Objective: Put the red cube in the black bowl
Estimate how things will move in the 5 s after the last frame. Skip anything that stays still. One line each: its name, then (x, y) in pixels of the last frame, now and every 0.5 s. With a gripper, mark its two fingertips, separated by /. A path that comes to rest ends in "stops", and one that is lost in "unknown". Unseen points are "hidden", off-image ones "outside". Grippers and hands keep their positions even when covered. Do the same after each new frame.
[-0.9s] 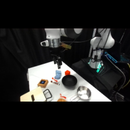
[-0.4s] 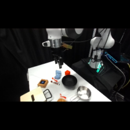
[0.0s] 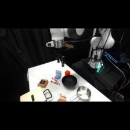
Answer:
gripper: (59, 62)/(63, 66) (60, 61)/(64, 65) (61, 61)/(66, 64) (63, 63)/(67, 65) (64, 64)/(68, 67) (66, 67)/(70, 70) (67, 69)/(71, 72) (67, 71)/(71, 74) (67, 71)/(71, 74) (66, 72)/(69, 74) (65, 72)/(68, 74)

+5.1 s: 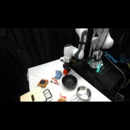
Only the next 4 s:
red cube: (66, 72) (65, 69) (66, 70) (67, 71) (68, 72) (69, 76) (69, 80) (70, 83) (70, 83)
gripper: (65, 71)/(68, 73) (65, 68)/(67, 70) (64, 66)/(66, 68) (66, 68)/(68, 70) (68, 71)/(70, 73) (68, 75)/(70, 77) (68, 78)/(71, 81) (67, 78)/(71, 83) (67, 76)/(71, 81)

